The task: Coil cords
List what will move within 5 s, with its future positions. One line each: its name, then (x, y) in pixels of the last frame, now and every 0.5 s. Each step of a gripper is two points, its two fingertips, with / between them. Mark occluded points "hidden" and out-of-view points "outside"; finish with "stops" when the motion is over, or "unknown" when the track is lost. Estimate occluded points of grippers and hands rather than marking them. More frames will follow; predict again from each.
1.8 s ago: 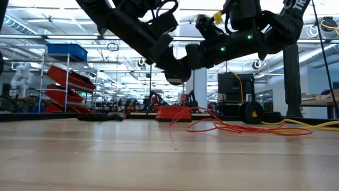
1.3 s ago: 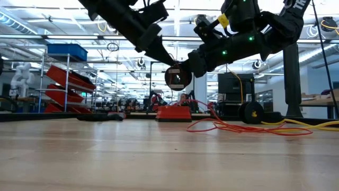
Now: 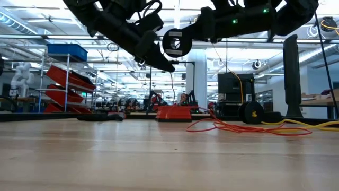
black spool: (177, 43) (180, 32) (182, 24) (183, 22) (183, 25) (184, 31) (184, 37) (179, 43) (174, 49) (169, 55) (167, 60)
robot's left gripper: (173, 70)/(173, 70) (174, 60)/(175, 60) (175, 67)/(176, 66) (179, 78)/(180, 77) (179, 85)/(180, 85) (182, 87)/(183, 87) (196, 88)/(196, 88) (196, 90)/(196, 90) (193, 96)/(193, 96) (201, 89)/(201, 89) (199, 97)/(199, 97)
robot's right gripper: (178, 34)/(178, 34) (183, 23)/(183, 23) (185, 14)/(185, 14) (186, 13)/(186, 13) (186, 15)/(186, 15) (186, 16)/(186, 16) (187, 29)/(187, 29) (181, 46)/(181, 46) (178, 37)/(178, 37) (171, 53)/(171, 53) (169, 60)/(169, 60)

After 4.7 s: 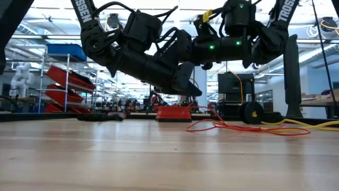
black spool: (167, 58) (167, 61) (169, 55) (168, 55) (168, 57) (168, 58) (168, 60) (168, 58) (167, 47) (166, 43) (166, 41)
red wire: (232, 119) (232, 119) (231, 117) (230, 117) (230, 117) (230, 117) (230, 117) (230, 117) (229, 115) (228, 114) (225, 111)
robot's left gripper: (201, 92)/(201, 92) (199, 97)/(199, 97) (195, 85)/(195, 85) (191, 80)/(191, 80) (189, 83)/(189, 83) (189, 82)/(189, 82) (188, 82)/(188, 82) (187, 82)/(187, 82) (188, 81)/(188, 81) (189, 79)/(189, 79) (180, 62)/(180, 62)
robot's right gripper: (169, 55)/(169, 55) (169, 61)/(169, 61) (169, 57)/(169, 57) (170, 59)/(170, 59) (172, 60)/(172, 60) (175, 61)/(175, 61) (177, 66)/(177, 66) (174, 59)/(174, 59) (174, 45)/(174, 45) (174, 44)/(174, 44) (174, 42)/(174, 42)

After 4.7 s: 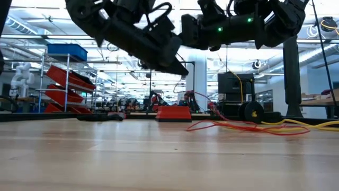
black spool: (166, 42) (165, 40) (168, 34) (169, 34) (170, 47) (172, 63) (171, 62) (172, 59) (176, 55) (178, 51) (181, 49)
red wire: (228, 112) (222, 110) (220, 109) (219, 108) (215, 106) (209, 106) (206, 110) (206, 112) (206, 114) stops
robot's left gripper: (187, 72)/(187, 72) (179, 62)/(179, 62) (174, 62)/(174, 62) (176, 55)/(176, 55) (178, 50)/(178, 50) (162, 42)/(162, 42) (153, 57)/(153, 57) (157, 70)/(157, 70) (168, 74)/(169, 74) (178, 80)/(179, 79) (178, 99)/(179, 99)
robot's right gripper: (174, 44)/(174, 44) (174, 43)/(174, 43) (176, 35)/(176, 35) (179, 37)/(179, 37) (179, 51)/(179, 51) (181, 62)/(181, 62) (181, 60)/(181, 60) (181, 55)/(181, 55) (185, 53)/(185, 53) (187, 40)/(187, 40) (191, 41)/(191, 41)

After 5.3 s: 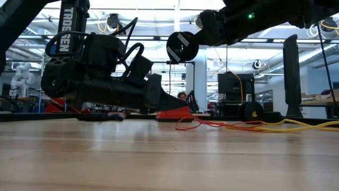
black spool: (182, 47) (183, 48) (183, 49) (183, 50) (183, 51) (184, 53) (183, 51) (183, 50) (185, 48) (189, 44) (189, 48)
red wire: (206, 117) (206, 117) (206, 118) (206, 118) (207, 117) (207, 117) (207, 117) (202, 116) (199, 115) stops
robot's left gripper: (182, 103)/(183, 103) (182, 108)/(182, 108) (182, 108)/(182, 108) (182, 108)/(183, 108) (188, 92)/(189, 92) (184, 92)/(185, 92) (183, 101)/(183, 101) (184, 94)/(187, 93) (179, 76)/(183, 76) (173, 63)/(176, 64) (174, 47)/(176, 47)
robot's right gripper: (192, 42)/(192, 42) (193, 44)/(193, 44) (193, 44)/(193, 44) (193, 45)/(193, 45) (193, 48)/(193, 48) (193, 48)/(193, 48) (193, 47)/(193, 47) (193, 46)/(193, 46) (193, 45)/(193, 45) (197, 39)/(197, 39) (198, 44)/(198, 44)

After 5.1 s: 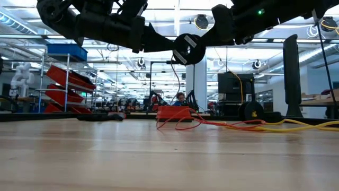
black spool: (189, 49) (189, 55) (184, 50) (181, 42) (178, 37) (178, 37) (180, 40) (182, 41) (184, 32) (184, 28) (184, 31)
robot's left gripper: (175, 46)/(177, 46) (173, 34)/(174, 33) (174, 24)/(173, 21) (174, 29)/(171, 24) (173, 32)/(172, 29) (175, 31)/(174, 28) (182, 34)/(181, 33) (183, 34)/(183, 34) (181, 27)/(181, 27) (182, 21)/(182, 21) (181, 24)/(181, 24)
robot's right gripper: (198, 45)/(198, 45) (199, 51)/(199, 51) (192, 42)/(192, 42) (189, 33)/(189, 33) (189, 33)/(189, 33) (186, 27)/(186, 27) (186, 29)/(186, 29) (189, 35)/(189, 35) (218, 34)/(219, 34) (195, 62)/(197, 62) (191, 78)/(193, 78)

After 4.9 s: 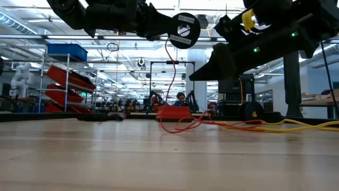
black spool: (184, 31) (184, 29) (185, 28) (185, 28) (184, 30) (183, 37) (177, 59) (181, 65) (188, 57) (187, 46) (185, 38)
red wire: (197, 112) (196, 111) (196, 111) (196, 111) (200, 111) (209, 112) (209, 106) (208, 105) (203, 108) stops
robot's left gripper: (181, 24)/(181, 24) (181, 24)/(181, 24) (182, 21)/(182, 21) (182, 21)/(182, 21) (182, 23)/(182, 23) (181, 30)/(181, 30) (176, 48)/(176, 48) (180, 55)/(180, 55) (186, 47)/(186, 47) (185, 38)/(185, 38) (180, 17)/(180, 17)
robot's right gripper: (192, 78)/(194, 78) (183, 75)/(184, 77) (173, 81)/(174, 84) (170, 84)/(170, 85) (176, 97)/(176, 97) (206, 85)/(206, 85) (198, 53)/(198, 53) (186, 43)/(186, 43) (177, 64)/(177, 64) (180, 71)/(180, 71) (182, 74)/(182, 74)

